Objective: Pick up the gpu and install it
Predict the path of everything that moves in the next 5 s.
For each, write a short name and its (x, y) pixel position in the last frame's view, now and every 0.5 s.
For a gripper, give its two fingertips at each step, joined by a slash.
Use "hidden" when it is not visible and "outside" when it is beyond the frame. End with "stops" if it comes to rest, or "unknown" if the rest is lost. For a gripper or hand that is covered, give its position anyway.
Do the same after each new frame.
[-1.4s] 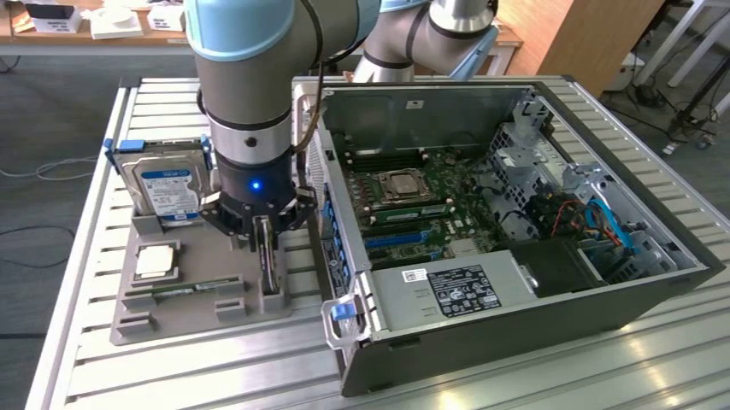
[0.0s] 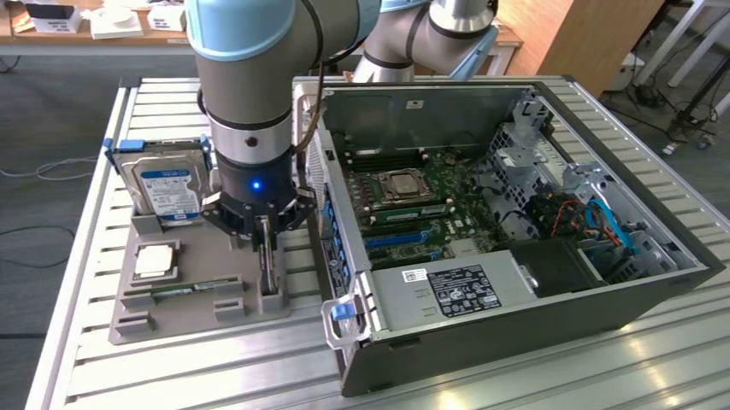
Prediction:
graphics card: (267, 249) (267, 249) (267, 249) (267, 249) (267, 249) (267, 248) (267, 246) (267, 245) (265, 236) (264, 228) (263, 219)
black two-finger gripper: (255, 249)/(275, 248) (256, 249)/(275, 248) (256, 249)/(275, 248) (256, 249)/(276, 248) (257, 249)/(276, 248) (257, 248)/(276, 247) (257, 246)/(276, 245) (257, 245)/(276, 244) (255, 236)/(275, 235) (254, 228)/(274, 227) (252, 219)/(273, 218)

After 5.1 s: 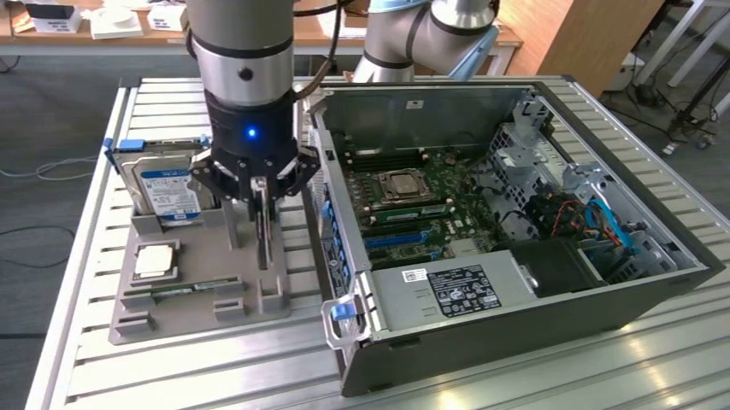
graphics card: (262, 218) (261, 203) (260, 189) (259, 175) (257, 161) (255, 147) (253, 131) (251, 120) (253, 115) (259, 114) (276, 114)
black two-finger gripper: (252, 218)/(273, 216) (250, 204)/(271, 203) (248, 191)/(270, 190) (247, 178)/(269, 177) (245, 164)/(268, 163) (243, 148)/(267, 147) (240, 132)/(265, 131) (239, 122)/(264, 120) (241, 116)/(266, 115) (246, 115)/(271, 114) (263, 115)/(288, 114)

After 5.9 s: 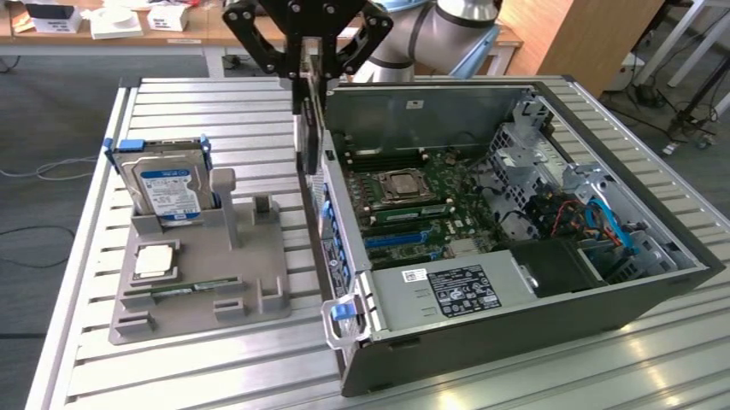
graphics card: (310, 114) (335, 113) (359, 112) (381, 111) (402, 110) (421, 110) (441, 110) (460, 109) (476, 109) (483, 109) (486, 109)
black two-finger gripper: (299, 114)/(322, 113) (323, 113)/(346, 111) (347, 112)/(369, 111) (368, 110)/(391, 109) (389, 109)/(411, 108) (409, 109)/(430, 107) (429, 108)/(450, 107) (448, 107)/(469, 106) (465, 107)/(485, 106) (473, 107)/(493, 106) (477, 107)/(496, 106)

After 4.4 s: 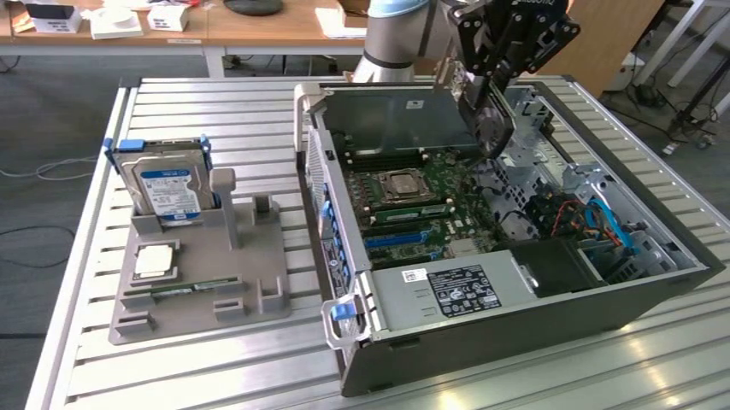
graphics card: (482, 109) (485, 109) (487, 109) (487, 109) (487, 110) (487, 110) (487, 110) (487, 110) (485, 114) (482, 118) (479, 124)
black two-finger gripper: (472, 107)/(493, 106) (476, 107)/(496, 106) (478, 107)/(497, 106) (478, 107)/(497, 106) (478, 107)/(497, 106) (477, 108)/(496, 107) (477, 108)/(496, 107) (477, 108)/(496, 107) (475, 113)/(494, 112) (472, 119)/(492, 118) (469, 125)/(488, 124)

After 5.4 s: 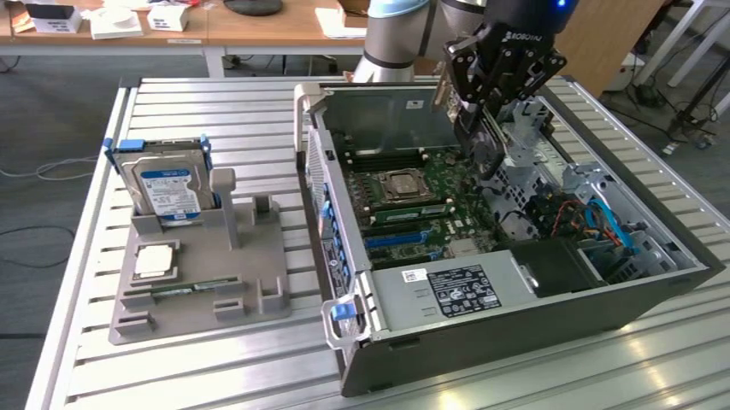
graphics card: (476, 129) (474, 132) (472, 135) (470, 137) (468, 137) (465, 137) (462, 137) (459, 137) stops
black two-finger gripper: (467, 130)/(486, 129) (466, 133)/(485, 132) (465, 137)/(483, 135) (464, 139)/(482, 136) (465, 140)/(481, 136) stops

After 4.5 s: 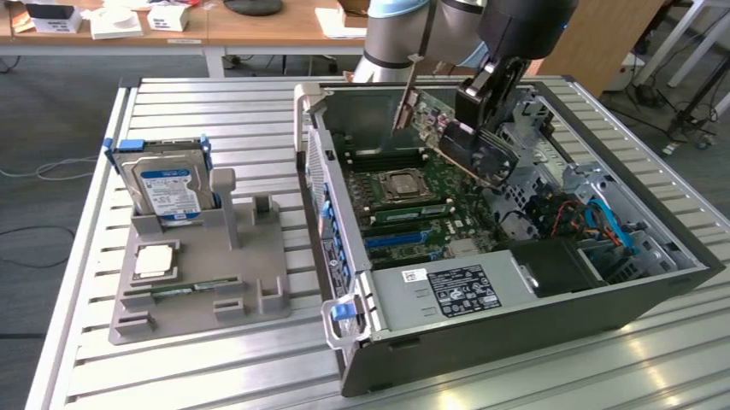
graphics card: (456, 138) (455, 139) (453, 139) (453, 140) (452, 141) (452, 143) (451, 144) (450, 146) stops

